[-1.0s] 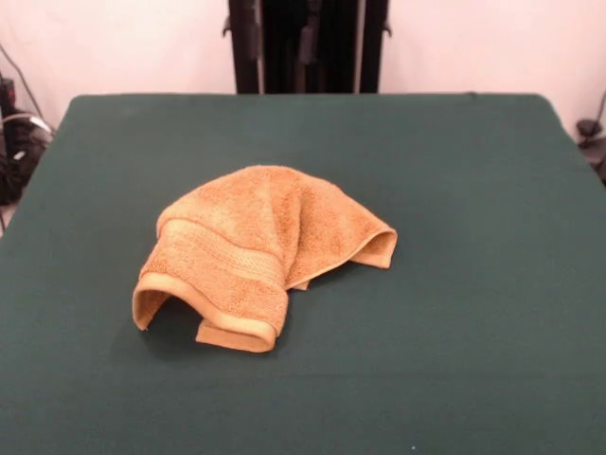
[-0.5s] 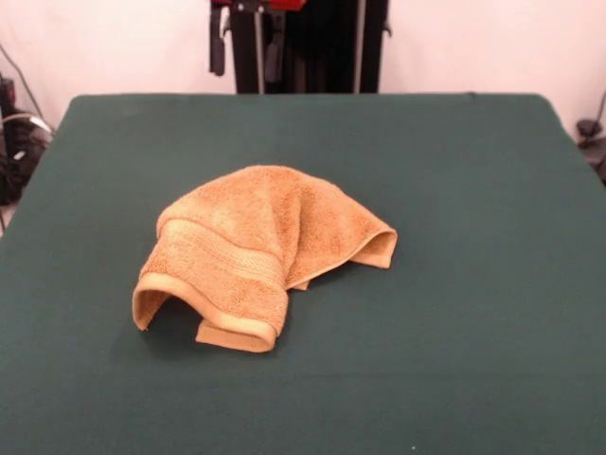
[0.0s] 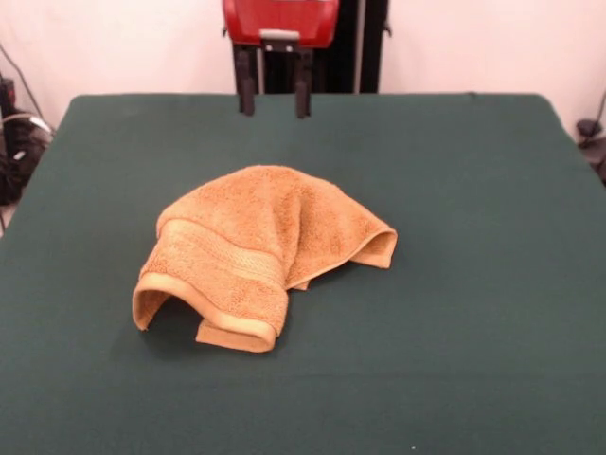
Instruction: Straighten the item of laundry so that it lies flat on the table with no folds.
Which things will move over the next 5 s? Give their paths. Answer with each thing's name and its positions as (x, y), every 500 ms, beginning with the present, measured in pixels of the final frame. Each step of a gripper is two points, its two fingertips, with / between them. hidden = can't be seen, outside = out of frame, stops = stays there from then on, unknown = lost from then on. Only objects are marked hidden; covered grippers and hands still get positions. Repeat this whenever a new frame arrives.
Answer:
gripper: (298, 114)/(257, 112) (330, 128)/(286, 128) (354, 135)/(306, 137) (400, 161)/(355, 165) (447, 177)/(405, 182) (463, 188)/(420, 193) (442, 204)/(397, 207) (412, 243)/(368, 244) (408, 262)/(366, 264) stops

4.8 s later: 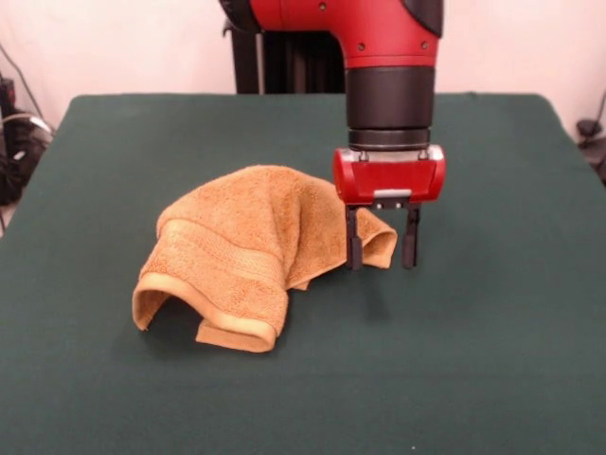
gripper: (407, 266)/(367, 267) (410, 259)/(371, 261) (407, 250)/(370, 253) (401, 252)/(364, 254) (383, 264)/(348, 266) (386, 267)/(350, 270) (388, 268)/(351, 272) (401, 258)/(365, 265) (427, 244)/(392, 253) (441, 234)/(408, 245) (442, 237)/(409, 246)

